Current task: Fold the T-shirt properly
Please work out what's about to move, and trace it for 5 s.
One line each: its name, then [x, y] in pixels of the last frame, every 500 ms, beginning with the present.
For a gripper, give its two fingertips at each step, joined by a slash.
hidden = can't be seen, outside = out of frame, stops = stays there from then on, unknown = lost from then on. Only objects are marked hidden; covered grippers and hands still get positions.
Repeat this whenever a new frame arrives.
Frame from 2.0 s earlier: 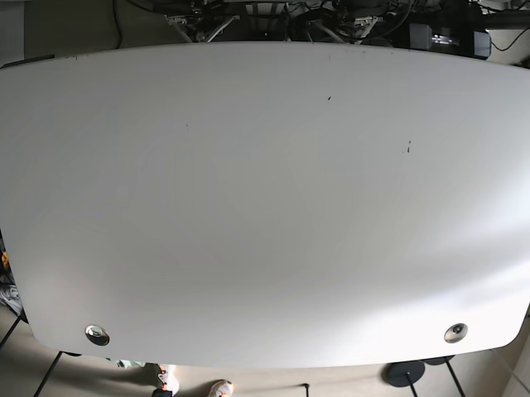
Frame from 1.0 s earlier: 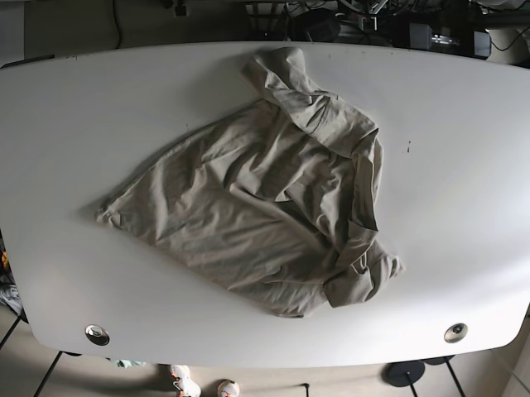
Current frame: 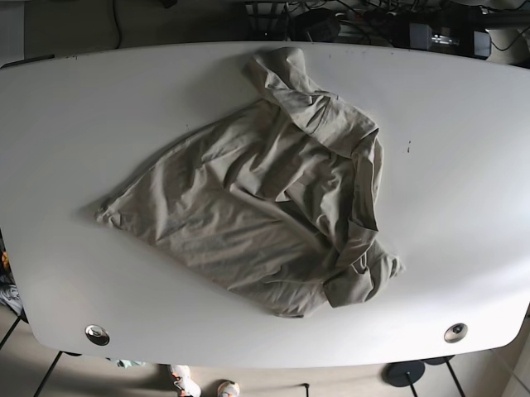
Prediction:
beige T-shirt: [265, 195] [265, 195] [265, 195] [265, 195] [265, 195] [265, 195] [262, 199] [251, 230] [176, 299] [156, 314] [154, 314]
robot's left gripper: outside [417, 37]/[397, 38] [454, 84]/[407, 86] [480, 86]/[436, 92] [483, 83]/[439, 89] [484, 84]/[439, 90] [480, 86]/[435, 92] [388, 115]/[340, 108] [322, 150]/[273, 136] [331, 165]/[282, 148] [300, 208]/[261, 186]
robot's right gripper: outside [149, 77]/[139, 79] [238, 145]/[194, 166] [340, 133]/[311, 170] [345, 124]/[317, 150] [349, 117]/[324, 139] [332, 142]/[330, 144] [234, 259]/[232, 260] outside outside outside

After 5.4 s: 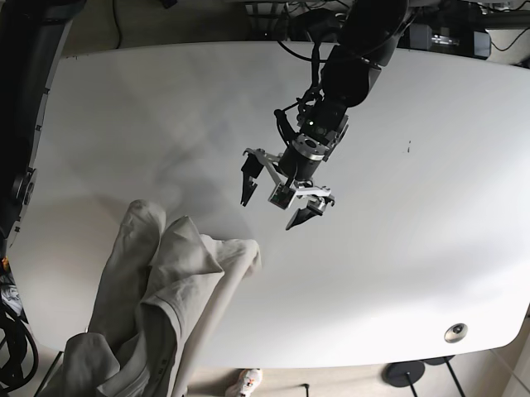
beige T-shirt: [152, 314] [152, 314] [152, 315] [161, 317] [183, 323] [211, 307] [246, 261] [282, 215] [302, 165] [308, 155] [306, 157]
robot's left gripper: [290, 227]/[251, 205] [285, 250]/[250, 228] [263, 267]/[230, 244] [250, 255]/[249, 254] [298, 314]/[297, 313] outside [459, 358]/[458, 358] [444, 196]/[443, 196] [473, 120]/[473, 119] [494, 119]/[463, 113] [508, 158]/[469, 145]
robot's right gripper: outside outside outside outside outside outside [76, 394]/[74, 394] [102, 225]/[100, 225] [136, 115]/[135, 115] [140, 100]/[138, 100] [139, 103]/[138, 103]

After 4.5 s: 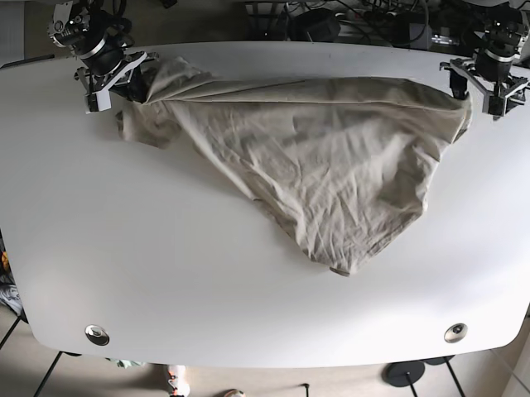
beige T-shirt: [308, 155] [306, 157] [307, 154] [308, 151] [308, 151] [308, 151] [311, 154] [321, 188] [304, 307] [321, 328] [333, 251]
robot's left gripper: [494, 119]/[463, 113] [508, 158]/[469, 145] [489, 113]/[454, 91] [484, 199]/[447, 184] [449, 259]/[417, 257] [388, 242]/[359, 232] [367, 230]/[367, 230] [437, 276]/[436, 276] outside outside [466, 183]/[465, 183]
robot's right gripper: [140, 100]/[138, 100] [139, 103]/[138, 103] [139, 105]/[137, 105] [139, 106]/[137, 106] [141, 105]/[140, 106] [141, 110]/[140, 110] [141, 114]/[139, 114] [121, 192]/[119, 192] [88, 371]/[86, 371] [86, 359]/[84, 360] [136, 206]/[133, 207]

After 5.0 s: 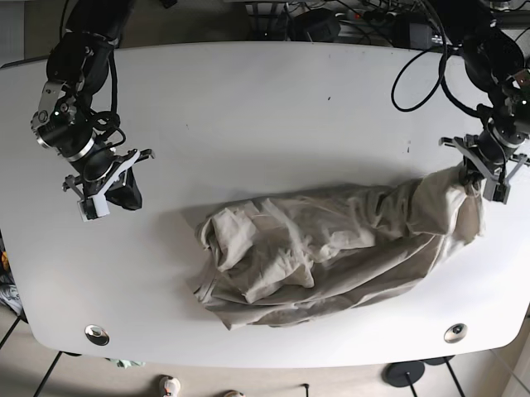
beige T-shirt: [333, 251] [333, 247] [333, 247] [306, 201] [280, 156] [281, 151] [281, 146] [282, 144] [282, 144] [282, 144] [290, 159]
robot's left gripper: [466, 183]/[465, 183] [471, 176]/[470, 176] [471, 176]/[470, 176] [471, 175]/[470, 175] [470, 115]/[469, 115] [484, 129]/[460, 121] [509, 164]/[484, 160] [508, 160]/[483, 156] [470, 175]/[439, 173] [438, 173]/[437, 173] [451, 221]/[450, 220]
robot's right gripper: [136, 206]/[133, 207] [199, 246]/[168, 250] [222, 237]/[206, 236] [149, 212]/[146, 212] [124, 114]/[121, 114] [142, 131]/[100, 133] [136, 202]/[101, 199] [159, 196]/[139, 194] [149, 191]/[148, 191] [150, 191]/[149, 191] [132, 227]/[131, 227]

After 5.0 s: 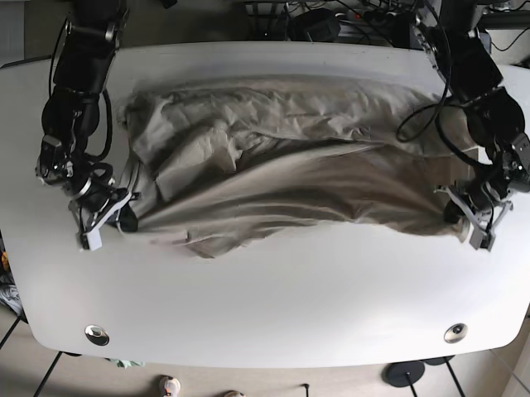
beige T-shirt: [290, 159] [282, 238] [281, 261] [289, 200] [295, 151] stops
robot's left gripper: [451, 221]/[450, 220] [502, 391]/[501, 391] [481, 217]/[479, 217] [467, 128]/[466, 128] [494, 120]/[470, 113] [507, 162]/[482, 156] [469, 230]/[443, 224] [481, 234]/[456, 233] [478, 237]/[457, 241] [466, 228]/[444, 236] [474, 217]/[445, 221]
robot's right gripper: [132, 227]/[131, 227] outside [101, 213]/[99, 214] [125, 108]/[124, 109] [148, 74]/[107, 85] [140, 136]/[101, 146] [152, 204]/[119, 204] [168, 201]/[147, 201] [173, 199]/[163, 199] [168, 198]/[167, 198] [168, 198]/[166, 198]

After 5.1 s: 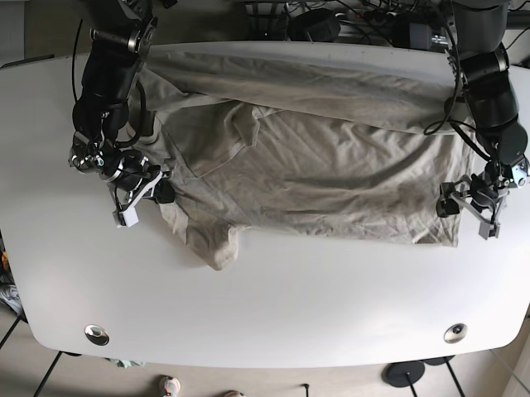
beige T-shirt: [295, 151] [295, 151] [293, 149] [272, 237] [280, 283] [285, 224] [286, 212] [287, 202] stops
robot's left gripper: [472, 214]/[442, 216] [447, 215]/[427, 221] [440, 214]/[439, 214] [440, 307]/[439, 307] outside [456, 198]/[455, 198] [468, 186]/[467, 185] [462, 164]/[451, 163] [487, 171]/[463, 166] [478, 148]/[456, 146] [462, 141]/[456, 141]
robot's right gripper: [167, 197]/[166, 197] [168, 197]/[166, 197] [164, 196]/[162, 196] [114, 287]/[112, 287] outside [114, 185]/[112, 186] [118, 173]/[116, 173] [144, 174]/[128, 176] [134, 149]/[96, 154] [129, 144]/[112, 144] [122, 141]/[120, 141]

